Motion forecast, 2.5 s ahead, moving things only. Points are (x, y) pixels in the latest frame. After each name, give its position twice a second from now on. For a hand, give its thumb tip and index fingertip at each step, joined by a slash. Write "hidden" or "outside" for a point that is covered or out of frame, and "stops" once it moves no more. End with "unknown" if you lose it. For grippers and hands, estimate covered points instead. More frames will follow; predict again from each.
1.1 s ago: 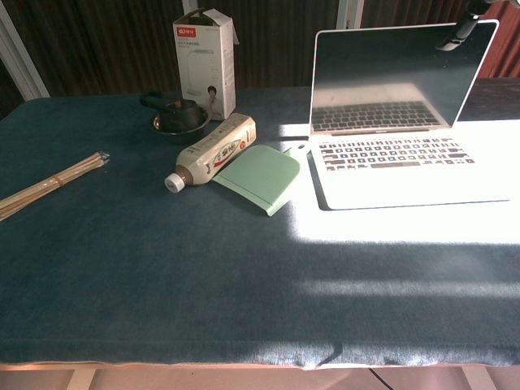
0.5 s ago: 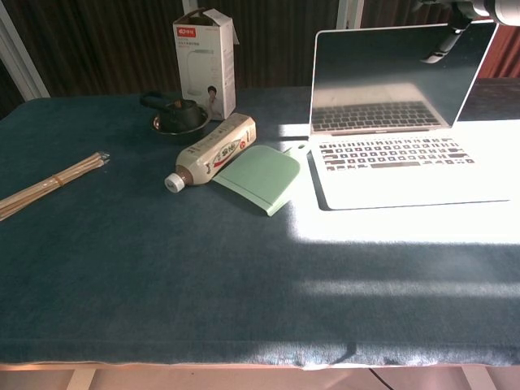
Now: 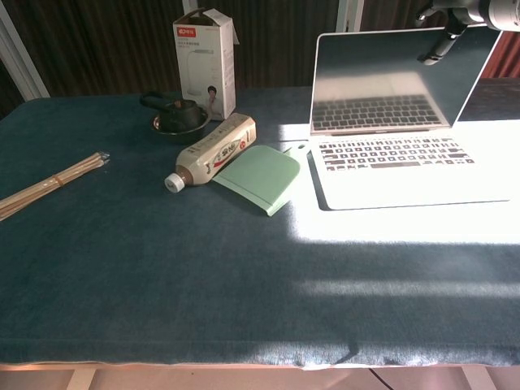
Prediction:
silver laptop: (404, 121) (407, 129) (411, 150) (412, 163) (409, 168) (407, 169)
black robot hand: (420, 59)/(417, 23) (433, 83)/(422, 44) (456, 144)/(427, 97) (462, 193)/(425, 144) (462, 219)/(428, 170) (473, 207)/(438, 154)

